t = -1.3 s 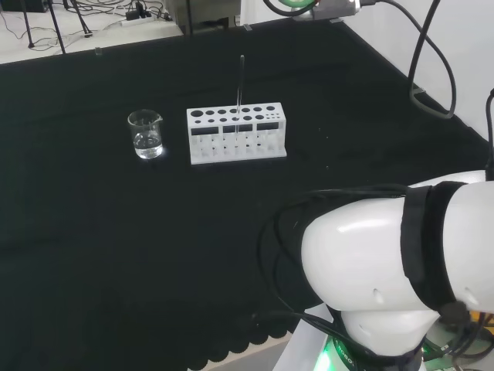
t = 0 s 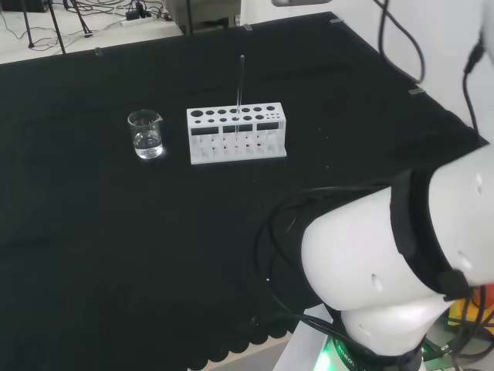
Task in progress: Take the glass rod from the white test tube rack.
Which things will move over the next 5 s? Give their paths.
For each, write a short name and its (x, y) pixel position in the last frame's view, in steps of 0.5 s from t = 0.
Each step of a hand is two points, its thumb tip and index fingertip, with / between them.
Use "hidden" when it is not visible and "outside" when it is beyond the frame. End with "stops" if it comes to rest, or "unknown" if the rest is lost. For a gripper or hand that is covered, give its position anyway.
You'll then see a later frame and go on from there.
white robot hand: outside outside (216, 6)/(229, 1) (218, 13)/(233, 3) (221, 30)/(236, 19) (224, 46)/(239, 34) (228, 59)/(242, 47) (231, 71)/(244, 60) (234, 74)/(243, 65) (234, 76)/(241, 70) (229, 74)/(236, 71)

